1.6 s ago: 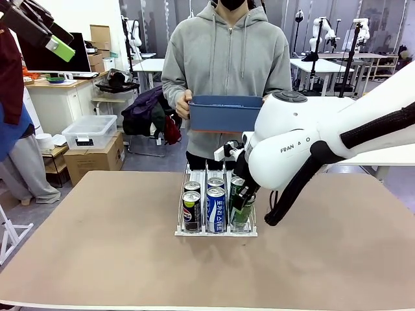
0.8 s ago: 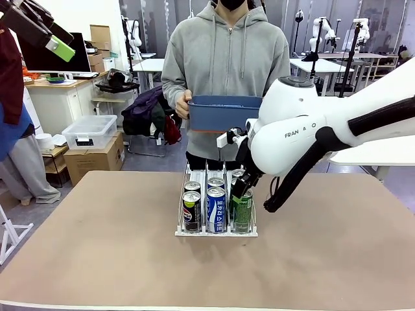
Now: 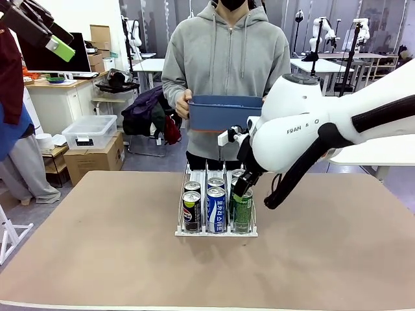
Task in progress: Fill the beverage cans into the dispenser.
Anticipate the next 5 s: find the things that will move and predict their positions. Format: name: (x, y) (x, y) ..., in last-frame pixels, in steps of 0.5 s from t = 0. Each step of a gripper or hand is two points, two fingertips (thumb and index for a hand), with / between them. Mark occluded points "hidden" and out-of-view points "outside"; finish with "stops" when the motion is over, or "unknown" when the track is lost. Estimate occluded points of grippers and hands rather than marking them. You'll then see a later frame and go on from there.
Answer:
blue Pocari Sweat can: hidden hidden (224, 112) (224, 113) hidden hidden hidden hidden (182, 50) (171, 60) (157, 73)
hand on the left: (189, 98)/(189, 109) (190, 99)/(190, 109) (190, 99)/(190, 110) (191, 100)/(190, 110) (207, 103)/(213, 106) (212, 103)/(220, 104) (213, 102)/(221, 102) (203, 87)/(211, 89) (183, 63)/(194, 70) (172, 64)/(174, 74) (163, 72)/(153, 84)
robot's right gripper: (252, 183)/(237, 199) (269, 145)/(257, 163) (303, 104)/(289, 114) (325, 74)/(311, 81) (333, 63)/(318, 70) (336, 54)/(322, 60) stops

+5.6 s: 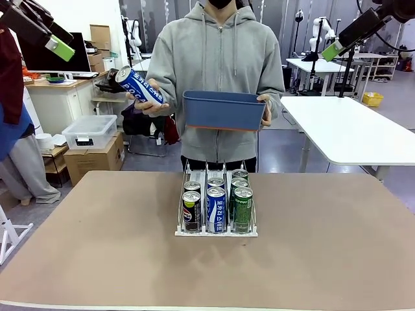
hand on the right: (257, 98)/(262, 122) (261, 101)/(265, 124) (265, 103)/(268, 126) (264, 103)/(268, 127) stops
robot's left gripper: (72, 57)/(72, 42) (81, 59)/(78, 45) (105, 62)/(94, 47) (128, 73)/(117, 60) (131, 73)/(120, 61) (137, 84)/(125, 73) (140, 86)/(128, 74) (140, 89)/(128, 78) (138, 90)/(126, 79) (138, 89)/(129, 82) (132, 87)/(128, 84)

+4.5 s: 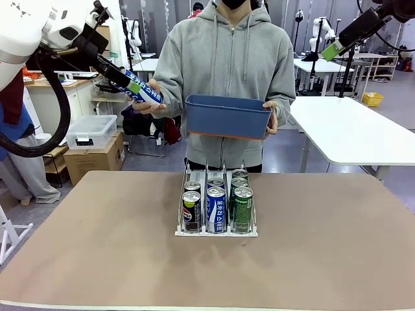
blue plastic bin: (228, 117) (227, 116) (226, 116) (227, 116) (227, 115) (219, 115) (219, 114) (225, 113) stops
blue Pocari Sweat can: (137, 88) (135, 87) (134, 87) (135, 87) (135, 90) (135, 90) (136, 93) (146, 113) (156, 134) (159, 142) (167, 148)
hand on the left: (150, 81)/(127, 98) (148, 81)/(125, 98) (147, 81)/(124, 98) (147, 81)/(125, 98) (150, 76)/(120, 107) (169, 95)/(166, 123) (174, 98)/(180, 126) (184, 97)/(186, 123) (190, 97)/(189, 122) stops
hand on the right: (263, 106)/(267, 130) (262, 105)/(266, 129) (262, 105)/(266, 129) (262, 105)/(266, 130) (263, 104)/(266, 129) (253, 101)/(258, 125) (253, 100)/(258, 123) (260, 100)/(264, 124) (263, 100)/(266, 124) (261, 100)/(265, 123) (260, 99)/(263, 123)
robot's left gripper: (138, 89)/(129, 82) (132, 87)/(128, 84) (132, 87)/(124, 81) (133, 88)/(125, 81) (133, 88)/(125, 82) (133, 89)/(125, 82) (133, 89)/(125, 82) (146, 110)/(135, 105) (162, 136)/(149, 132) (162, 138)/(149, 134) (174, 137)/(158, 134)

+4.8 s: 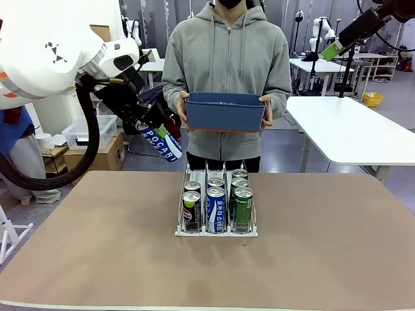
blue Pocari Sweat can: (160, 139) (178, 161) (196, 184) (204, 196) (205, 200) (207, 204) (210, 209) (214, 211) (216, 209) (217, 204) (214, 203)
blue Pocari Sweat can: (216, 210) (216, 210) (216, 210) (216, 210) (216, 210) (218, 208) (220, 207) (221, 206) (220, 203) (220, 199) (219, 197)
robot's left gripper: (164, 134)/(150, 131) (190, 148)/(172, 144) (208, 180)/(191, 172) (209, 197)/(195, 186) (209, 198)/(195, 187) (209, 203)/(194, 191) (216, 208)/(201, 197) (222, 208)/(207, 196) (222, 207)/(208, 195) (223, 201)/(209, 190) (220, 203)/(207, 192)

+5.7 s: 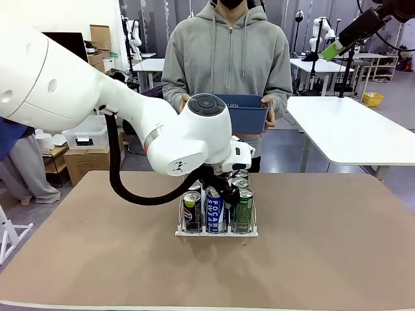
black Pepsi can: hidden hidden hidden hidden hidden hidden hidden hidden hidden (218, 100) (207, 62)
hand on the left: (189, 98)/(191, 122) (191, 98)/(191, 122) (191, 98)/(191, 122) (191, 98)/(191, 122) (191, 98)/(191, 122) (194, 94)/(195, 113) (199, 87)/(201, 99) (204, 80)/(207, 86) (212, 102)/(219, 104) (216, 94)/(222, 104) (209, 59)/(216, 62)
robot's left gripper: (228, 204)/(206, 187) (226, 195)/(204, 178) (227, 199)/(205, 182) (227, 198)/(205, 181) (229, 199)/(207, 182) (213, 173)/(192, 154) (174, 122)/(160, 106) (150, 76)/(138, 67) (136, 57)/(123, 48) stops

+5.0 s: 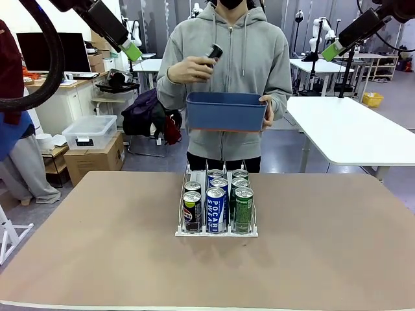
blue plastic bin: (226, 112) (223, 114) (219, 115) (219, 117) (225, 118) (229, 119) (232, 121) stops
black Pepsi can: (207, 62) (182, 72) (157, 83) (150, 88) (156, 88) (160, 90) (163, 91) (163, 89) (160, 87) (158, 84) (157, 83)
hand on the left: (209, 59)/(216, 62) (188, 70)/(187, 77) (168, 81)/(158, 92) (161, 86)/(148, 99) (166, 83)/(154, 99) (169, 83)/(158, 102) (172, 83)/(161, 102) (173, 83)/(161, 101) (170, 81)/(157, 98) (167, 78)/(155, 95) (167, 77)/(154, 95)
hand on the right: (259, 99)/(264, 122) (255, 100)/(261, 123) (251, 102)/(259, 123) (252, 103)/(260, 124) (259, 104)/(266, 126) (264, 106)/(270, 130) (267, 108)/(272, 132) stops
robot's left gripper: (137, 57)/(123, 48) (137, 57)/(123, 48) (137, 57)/(123, 48) (137, 57)/(123, 48) (138, 57)/(123, 48) (145, 59)/(126, 49) (153, 61)/(133, 48) (158, 75)/(141, 61) (162, 78)/(145, 67) (163, 81)/(145, 72) (164, 84)/(145, 75)

